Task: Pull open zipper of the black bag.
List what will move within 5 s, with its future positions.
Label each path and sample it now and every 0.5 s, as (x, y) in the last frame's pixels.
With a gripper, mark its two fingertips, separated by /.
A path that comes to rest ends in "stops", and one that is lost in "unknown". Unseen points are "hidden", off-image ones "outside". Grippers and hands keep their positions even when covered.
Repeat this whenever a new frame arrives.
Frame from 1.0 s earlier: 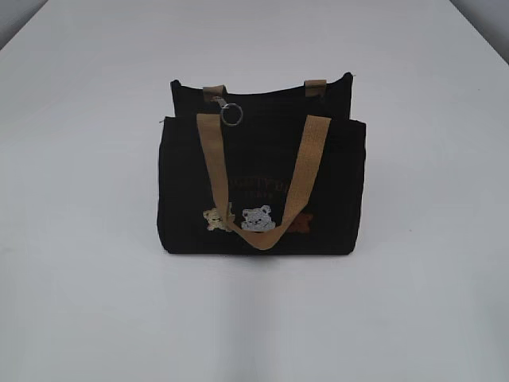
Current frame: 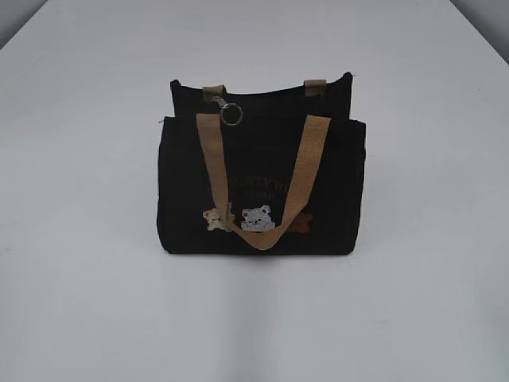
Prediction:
black tote bag: (262, 170) (262, 170) (262, 170) (262, 170) (266, 170) (287, 168) stops
metal zipper pull with ring: (228, 111) (228, 111) (228, 111) (229, 111) (234, 110) (257, 110) (257, 107) (258, 109) (259, 109) (262, 109) (337, 104)
robot's left gripper: outside outside (41, 138)/(63, 148) (90, 134)/(109, 153) (170, 167)/(182, 191) (195, 170)/(195, 170) (188, 150)/(207, 169) (222, 145)/(224, 149) stops
robot's right gripper: outside outside outside outside outside (498, 174)/outside (402, 116)/(421, 105) (252, 81)/(272, 65) (264, 127)/(273, 106) (269, 116)/(269, 116) (385, 105)/(385, 105)

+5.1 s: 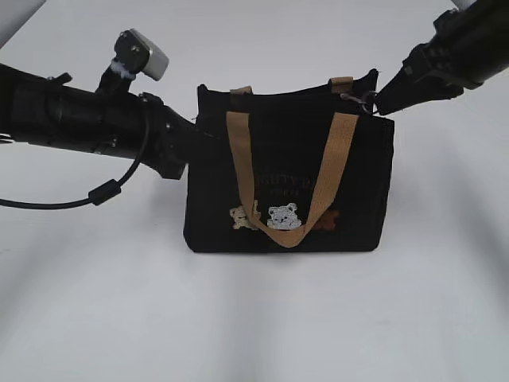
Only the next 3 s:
black tote bag: (288, 169) (271, 169) stops
metal zipper pull with ring: (362, 102) (333, 100) (331, 107) stops
robot's left gripper: (217, 145)/(220, 148) (180, 145)/(190, 153) (25, 172)/(49, 170) outside outside stops
robot's right gripper: (379, 109)/(379, 109) (341, 125)/(360, 120) (477, 177)/outside outside/(198, 15) outside stops

